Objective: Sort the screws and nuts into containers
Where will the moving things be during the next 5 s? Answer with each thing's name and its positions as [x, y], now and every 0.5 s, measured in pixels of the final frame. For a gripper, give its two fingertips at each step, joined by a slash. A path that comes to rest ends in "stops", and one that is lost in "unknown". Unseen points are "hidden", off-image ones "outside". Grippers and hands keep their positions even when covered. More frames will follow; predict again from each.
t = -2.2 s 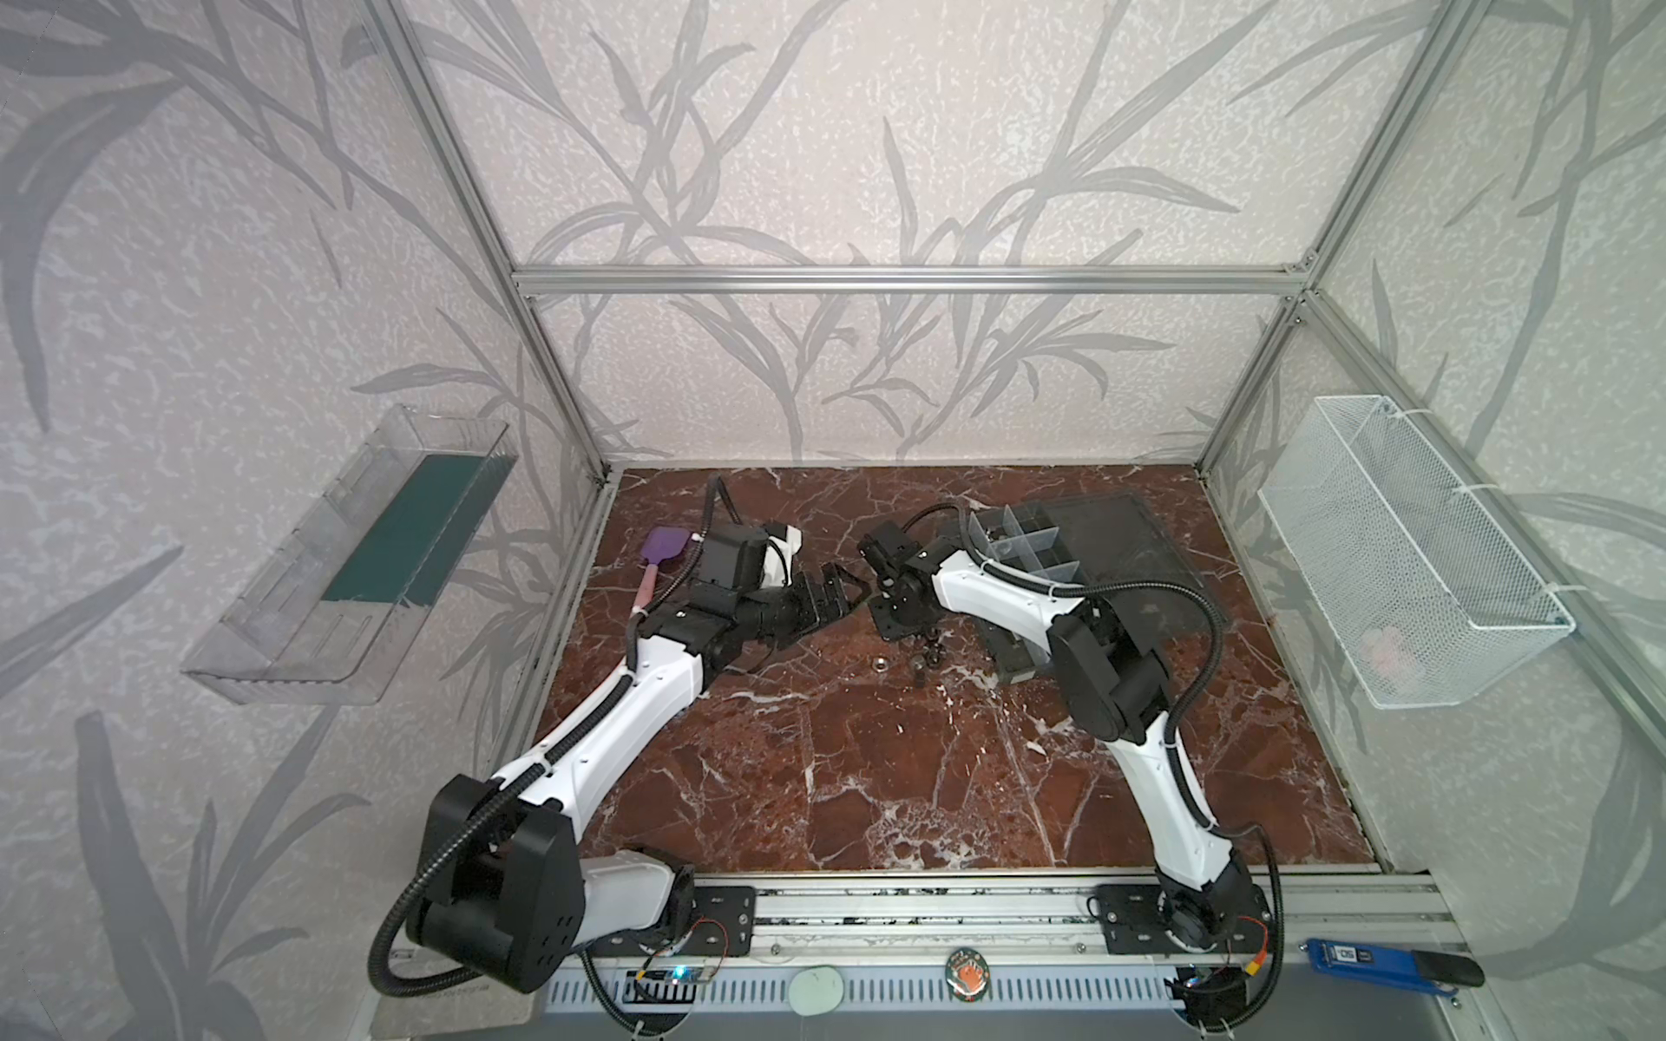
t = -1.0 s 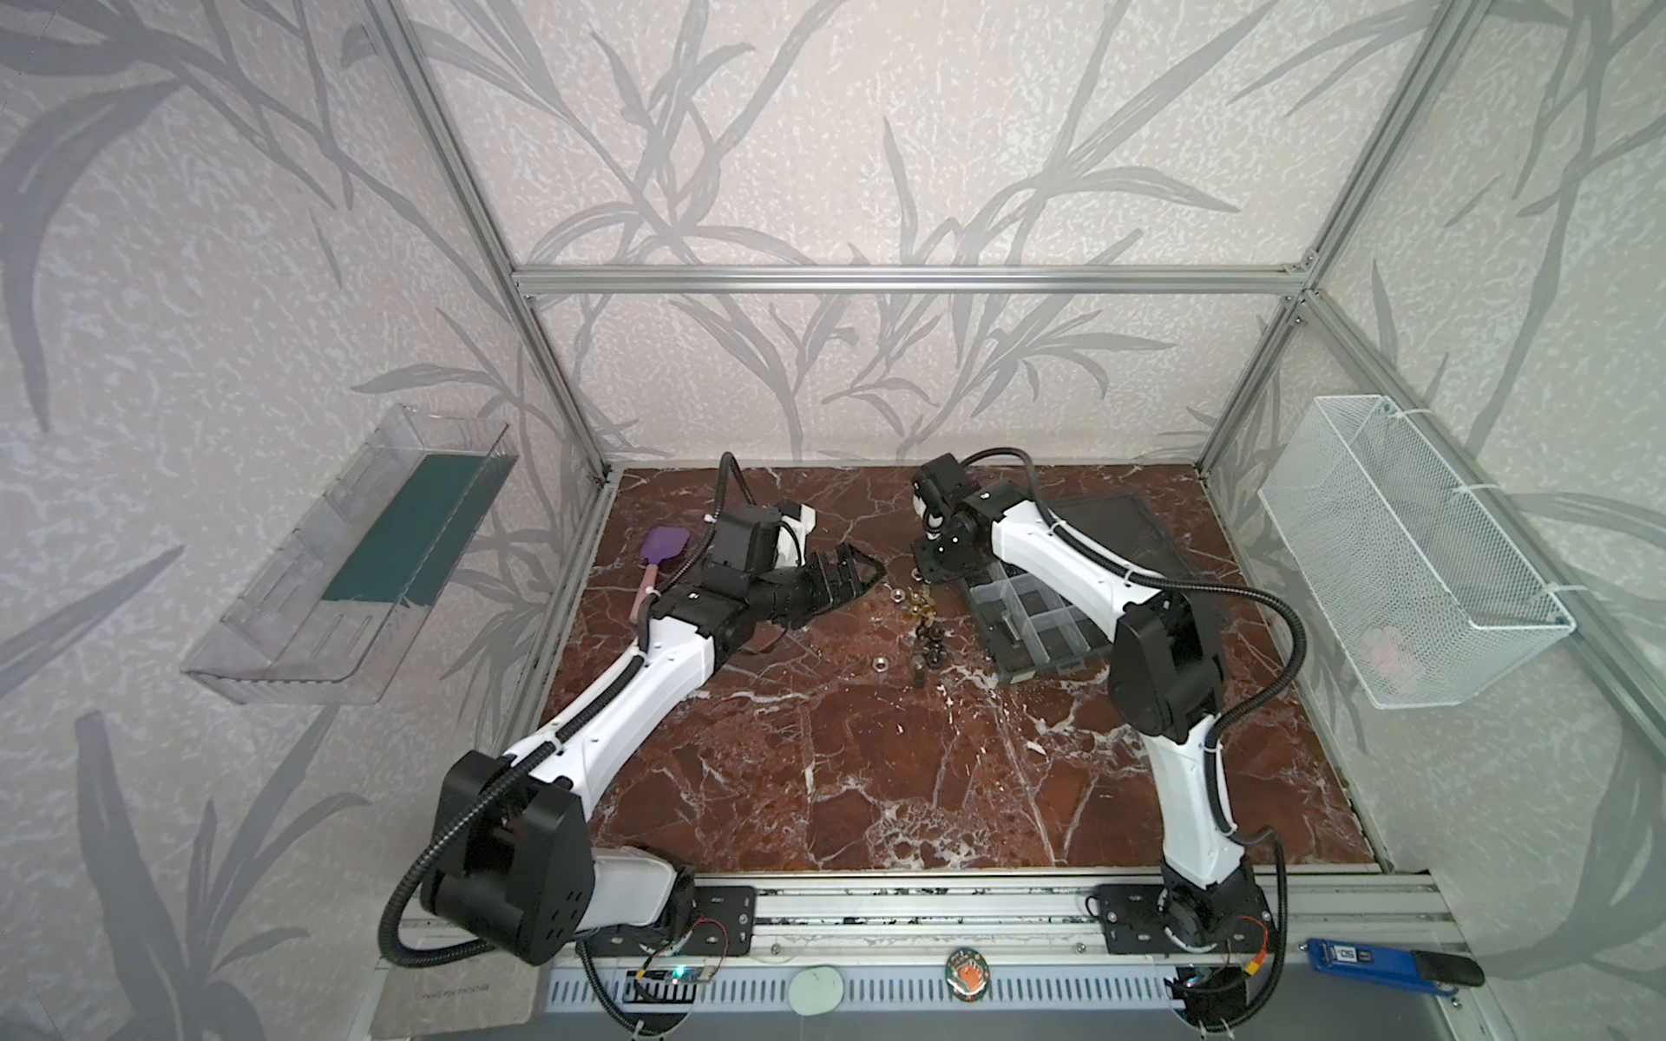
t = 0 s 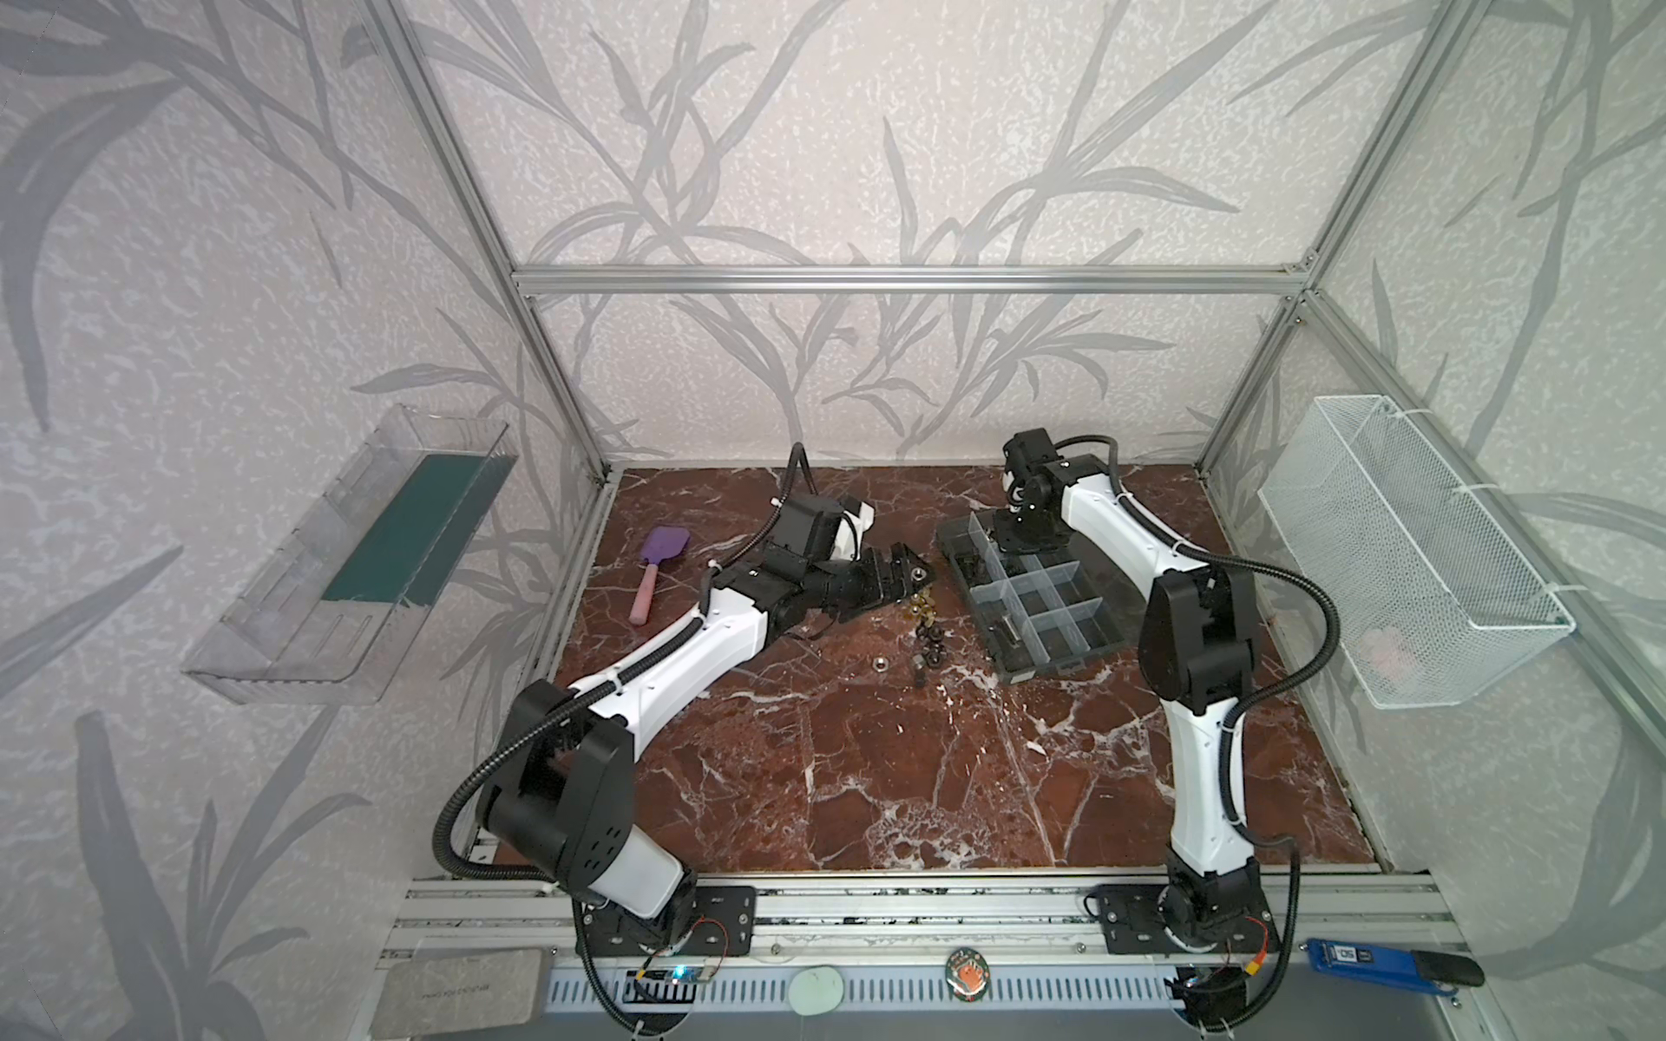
robot's left gripper: [888, 595]/[935, 575] [886, 598]/[934, 579] [862, 595]/[910, 576] [837, 629]/[884, 608] [834, 628]/[880, 607] [832, 629]/[879, 607] [833, 630]/[879, 607] [833, 630]/[879, 607] [833, 629]/[879, 607] [833, 628]/[879, 606] [847, 604]/[894, 583]
robot's right gripper: [1003, 548]/[1022, 547] [998, 546]/[1020, 545] [959, 554]/[990, 548] [916, 625]/[943, 617] [900, 634]/[922, 626] [905, 631]/[925, 625] [908, 631]/[924, 626] [914, 627]/[922, 624] [917, 627]/[925, 624] [916, 616]/[924, 614] [937, 584]/[945, 582]

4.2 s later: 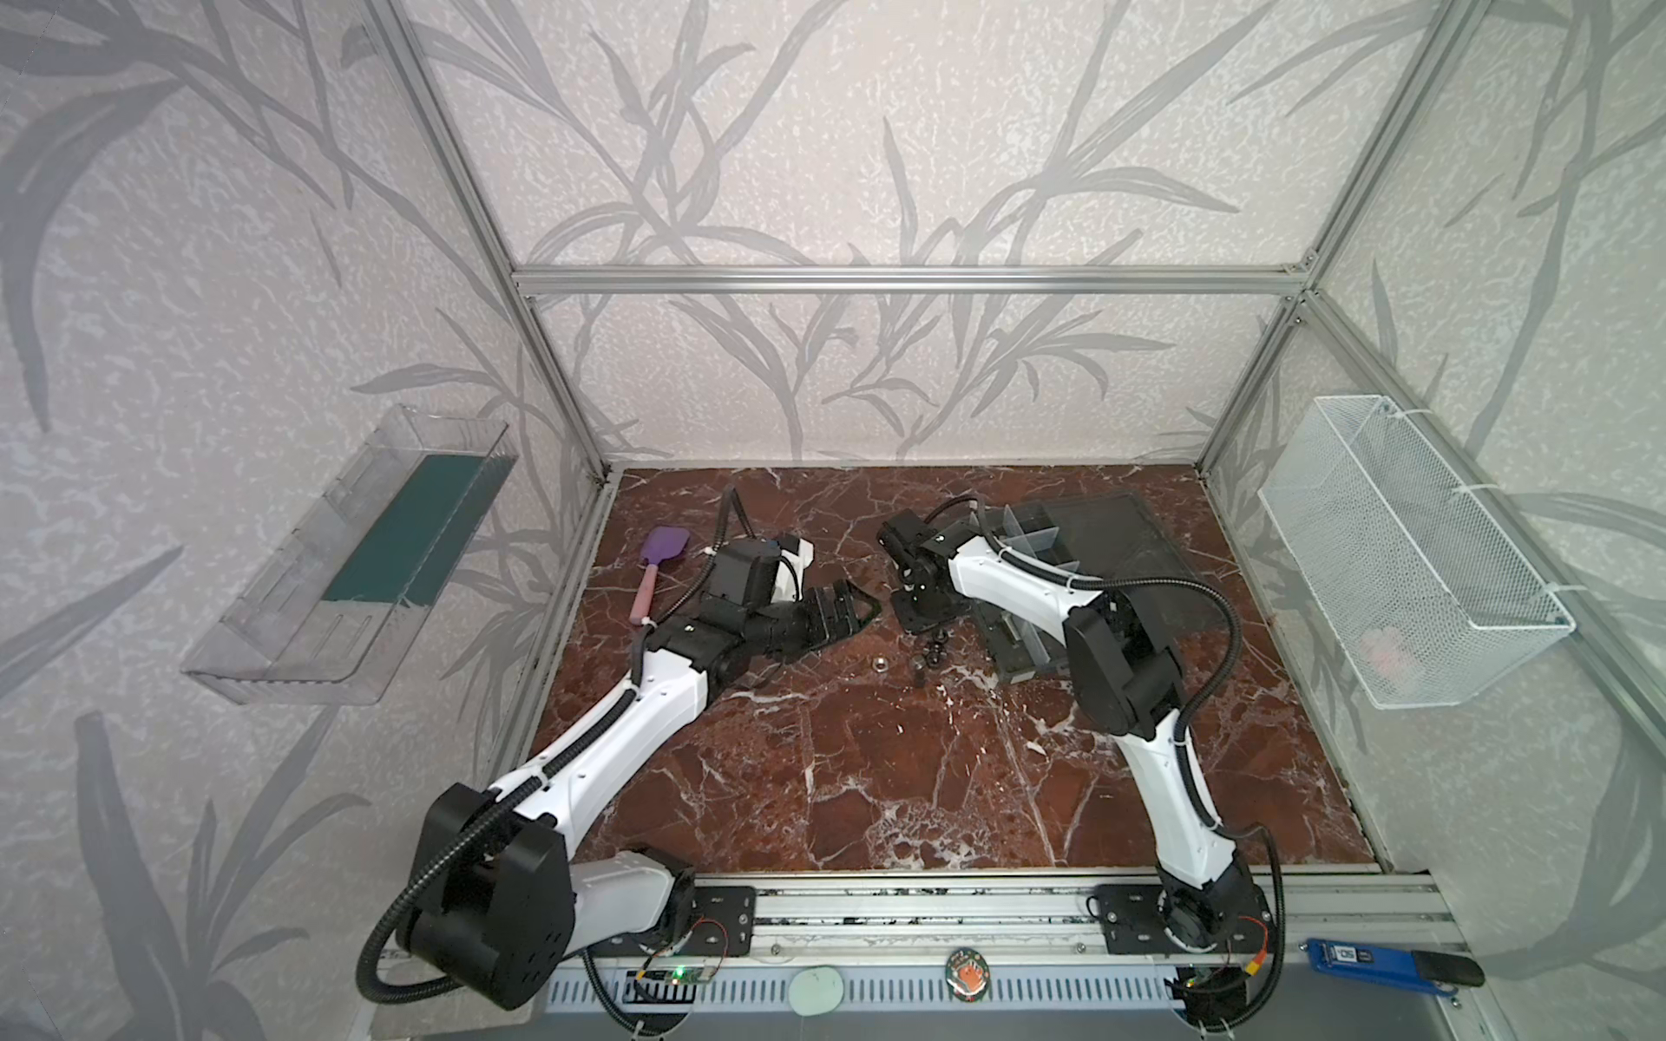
robot's left gripper: [833, 629]/[879, 607] [833, 624]/[880, 602] [864, 596]/[911, 576] [899, 582]/[948, 565] [902, 578]/[952, 562] [898, 585]/[948, 569] stops
robot's right gripper: [917, 623]/[924, 620] [920, 607]/[928, 605] [958, 565]/[966, 563] [1009, 535]/[1015, 535] [1005, 541]/[1012, 540] [974, 556]/[985, 555] [968, 573]/[979, 571] [963, 585]/[979, 582] [963, 586]/[975, 584] [961, 587]/[972, 585] [970, 573]/[972, 573]

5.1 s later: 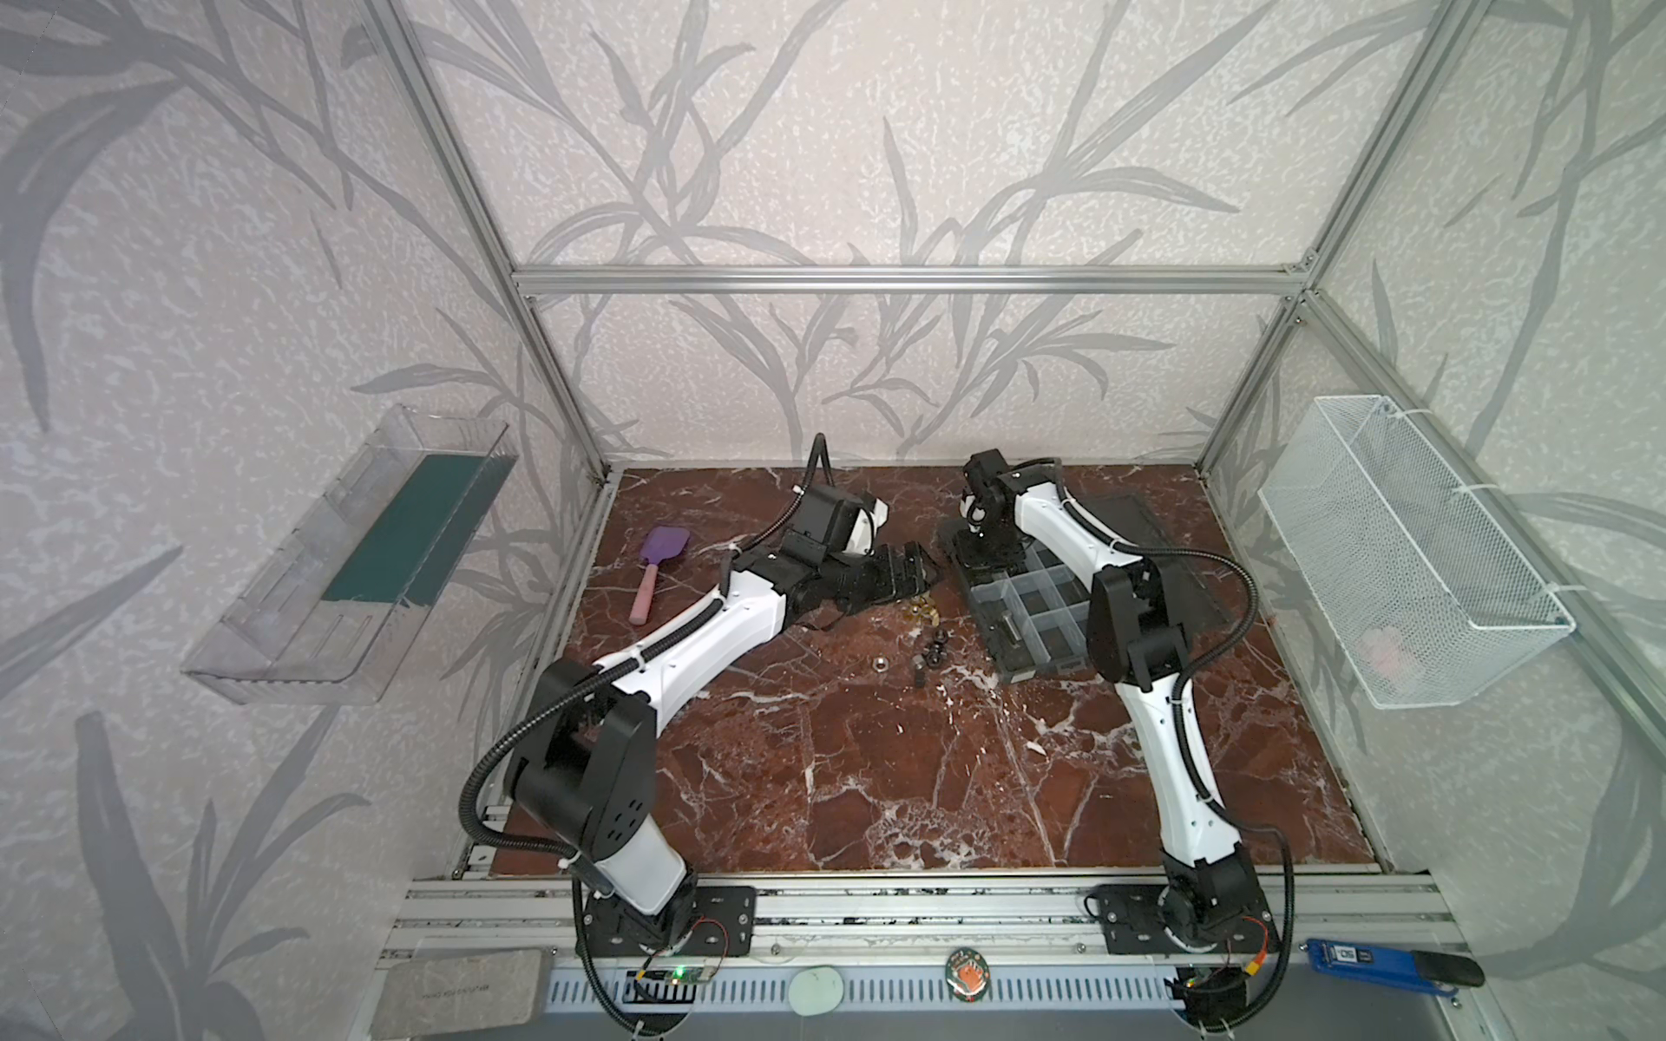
robot's left gripper: [893, 592]/[944, 576] [896, 582]/[947, 565] [889, 572]/[938, 553] [874, 533]/[916, 501] [883, 555]/[921, 516] [881, 561]/[922, 520] stops

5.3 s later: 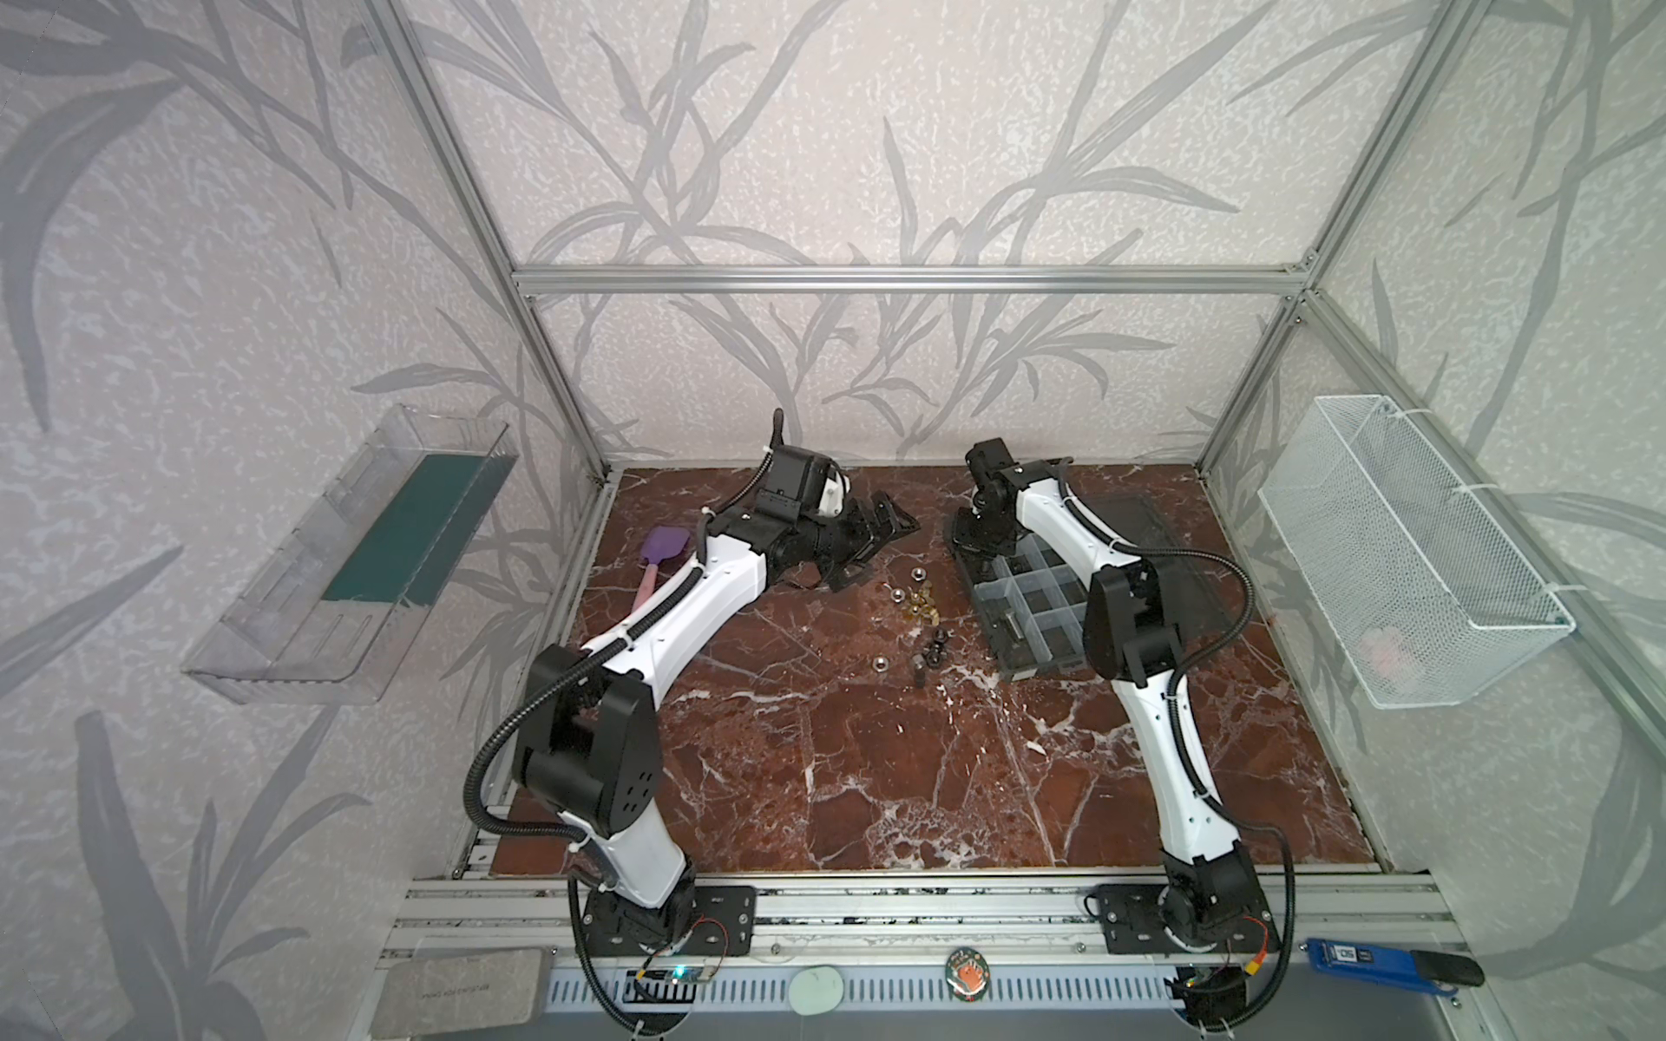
robot's right gripper: [962, 555]/[965, 556] [965, 556]/[965, 556] [973, 516]/[980, 519] [966, 535]/[972, 538] stops

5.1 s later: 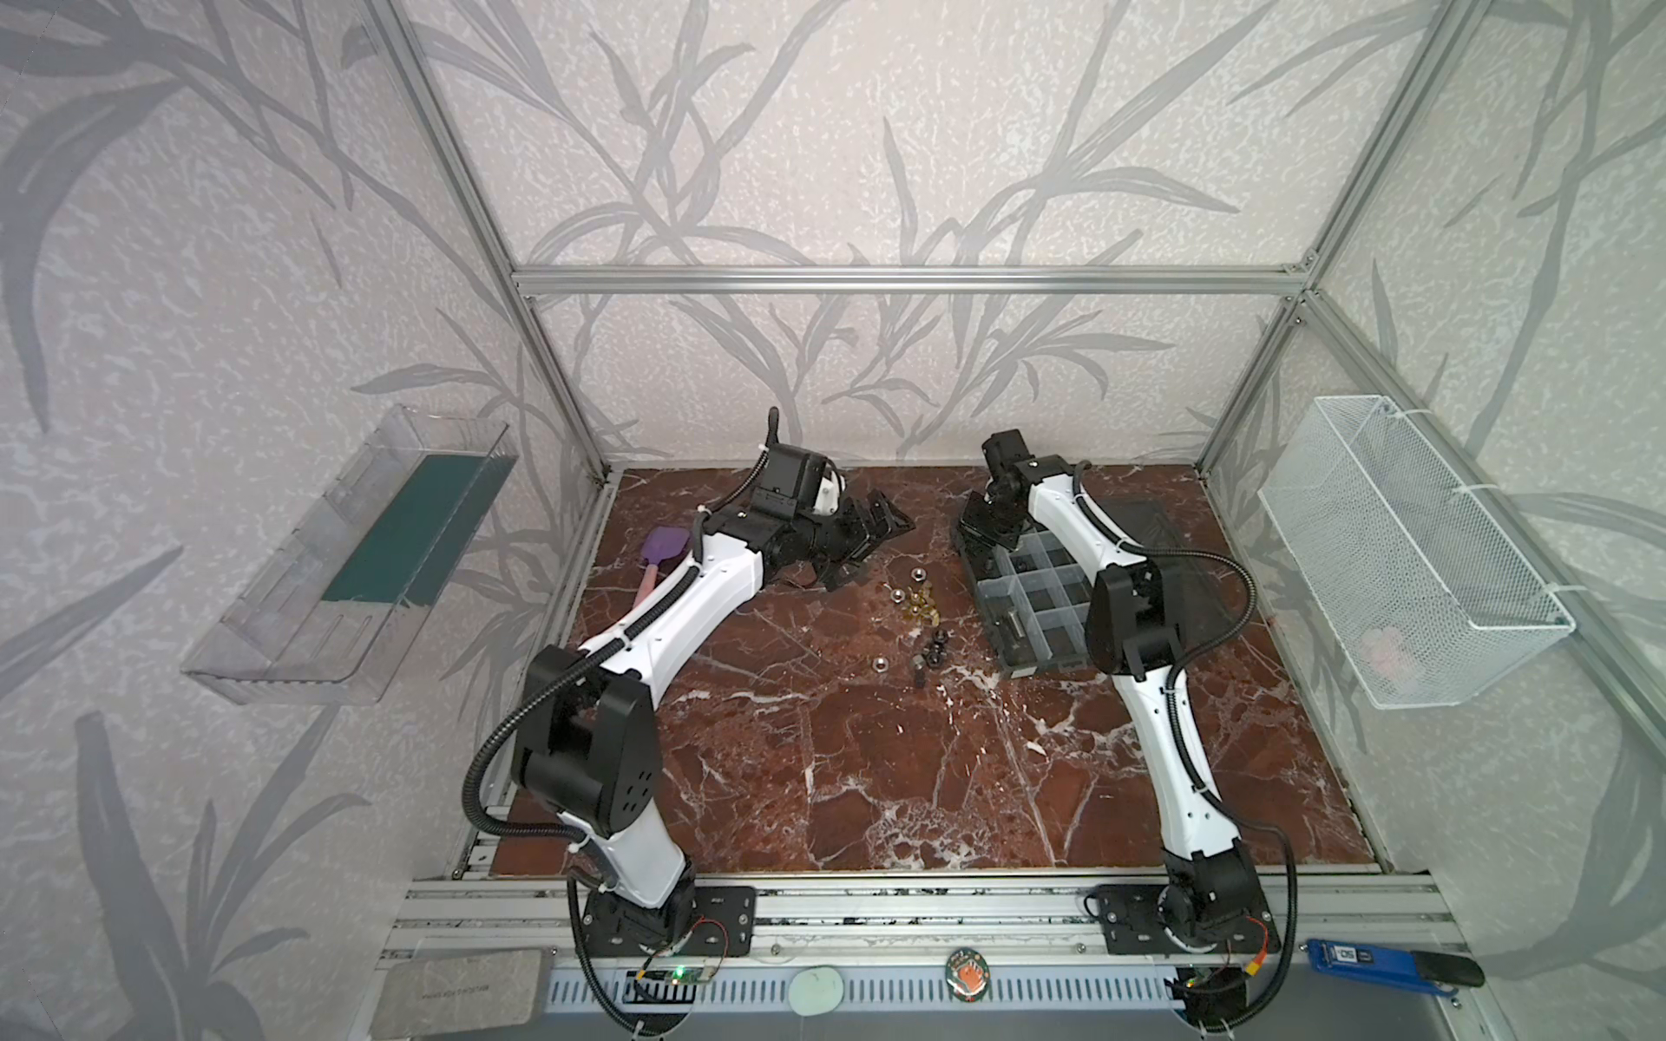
robot's left gripper: [871, 565]/[914, 525] [872, 562]/[915, 523] [875, 558]/[920, 519] [883, 561]/[931, 528] [897, 567]/[948, 539] [894, 589]/[944, 564] [864, 600]/[917, 583] [828, 636]/[879, 618] stops
robot's right gripper: [963, 542]/[963, 542] [975, 548]/[976, 548] [993, 526]/[994, 526] [1023, 504]/[1023, 504] [1044, 549]/[1045, 549] [1033, 561]/[1042, 564] [994, 517]/[1022, 519] [929, 612]/[972, 601] [929, 646]/[975, 631] stops

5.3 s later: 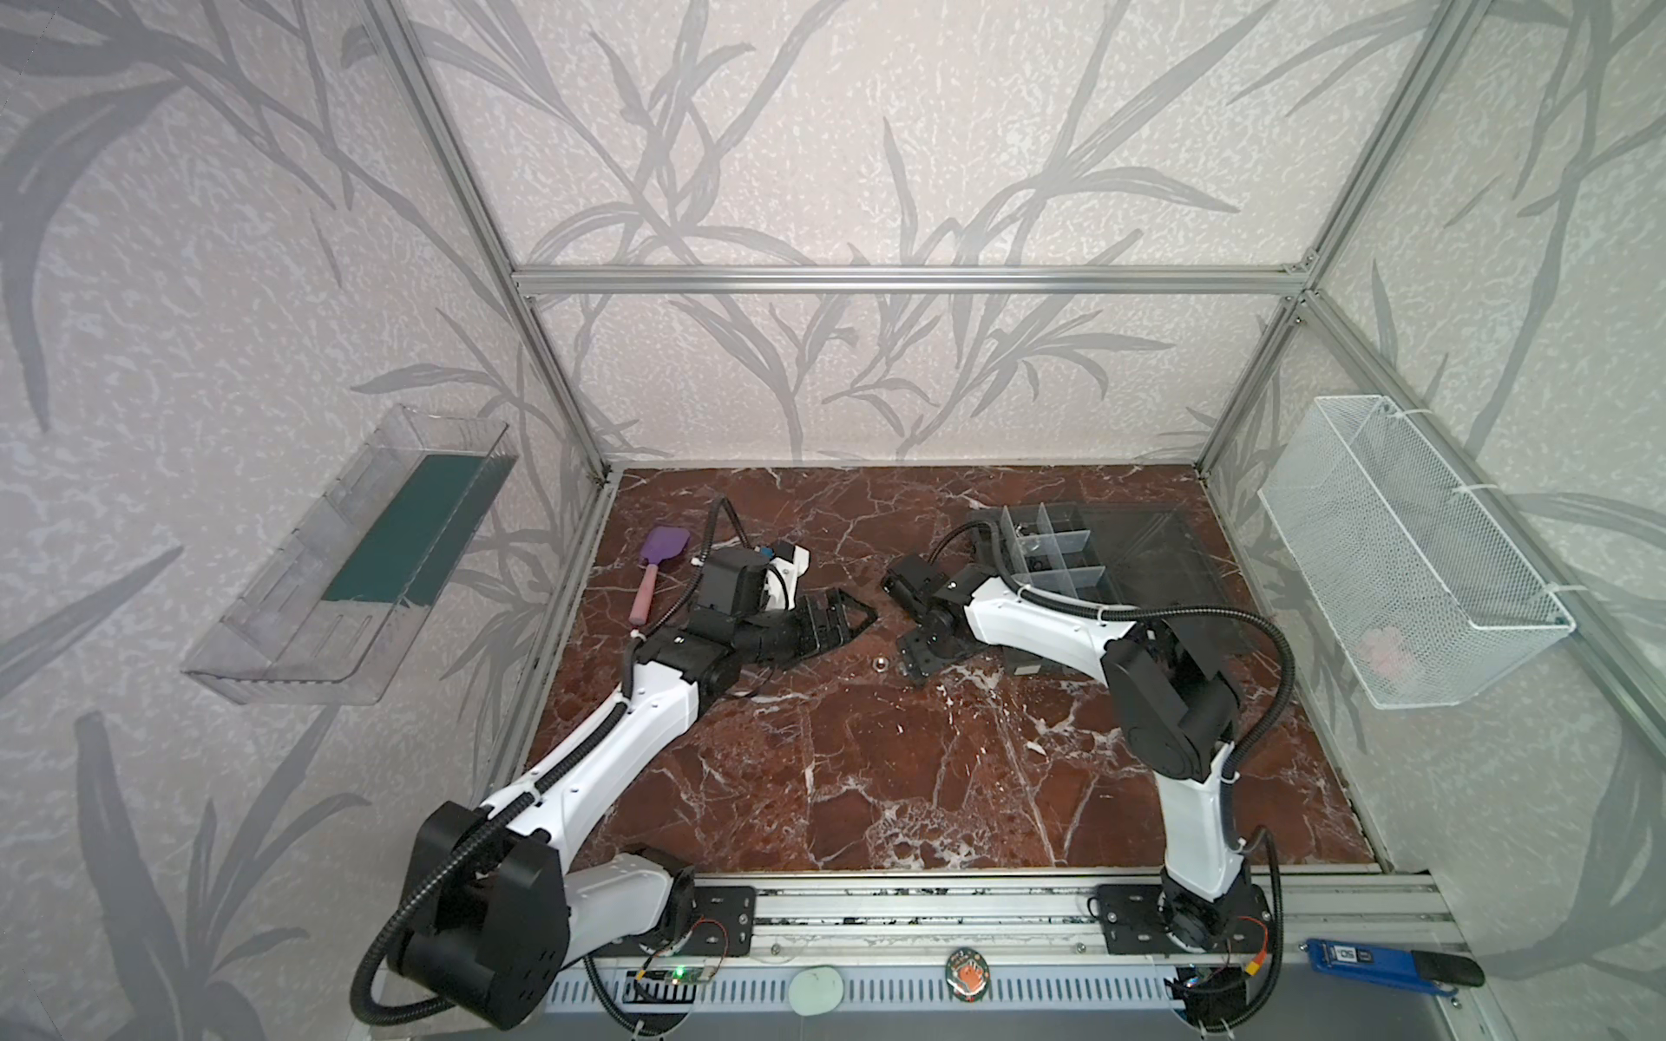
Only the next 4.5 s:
black screw: hidden hidden [929, 648] [929, 648] [927, 651] [924, 651] [922, 651] [924, 643] [951, 614] [1028, 583]
robot's left gripper: [830, 636]/[874, 615] [826, 634]/[869, 611] [827, 634]/[870, 611] [828, 634]/[870, 612] [828, 633]/[870, 611] [828, 633]/[870, 611] [825, 630]/[867, 607] [818, 625]/[859, 603] [827, 623]/[870, 602] [881, 605]/[932, 595]
robot's right gripper: [918, 662]/[966, 641] [907, 658]/[955, 640] [929, 648]/[969, 636] [932, 648]/[955, 640] [932, 646]/[943, 642] [928, 640]/[933, 638] [928, 637]/[930, 636] [930, 634]/[931, 633] [948, 589]/[949, 589] [1050, 572]/[1050, 572]

